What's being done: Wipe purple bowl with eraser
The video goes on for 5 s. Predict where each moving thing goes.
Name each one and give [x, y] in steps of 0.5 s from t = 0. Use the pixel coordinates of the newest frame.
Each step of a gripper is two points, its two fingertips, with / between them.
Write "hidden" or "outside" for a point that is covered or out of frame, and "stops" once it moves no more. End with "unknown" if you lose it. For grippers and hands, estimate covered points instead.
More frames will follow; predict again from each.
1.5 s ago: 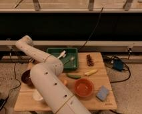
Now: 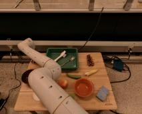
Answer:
small dark eraser: [34, 62] [32, 61] [25, 63] [21, 69] [17, 74] [23, 76] [28, 75] [27, 72] [26, 72] [28, 73] [30, 73]
robot's right gripper: [37, 62]/[33, 61] [33, 62]/[32, 61] [27, 63]/[27, 63] [21, 68]/[20, 67] [18, 74]/[17, 73] [22, 76]/[21, 75] [29, 73]/[28, 72] [28, 70]/[27, 70] [24, 73]/[23, 73] [27, 78]/[26, 77] [33, 75]/[32, 75]

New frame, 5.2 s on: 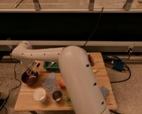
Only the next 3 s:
small dark eraser: [31, 73] [27, 74] [27, 77] [30, 78] [29, 75] [25, 73] [24, 77]
robot's right gripper: [32, 72]/[31, 72] [27, 72]/[27, 71] [27, 78]/[26, 78] [32, 78]/[31, 77] [31, 73]/[30, 73] [25, 73]/[25, 72] [25, 77]/[24, 76]

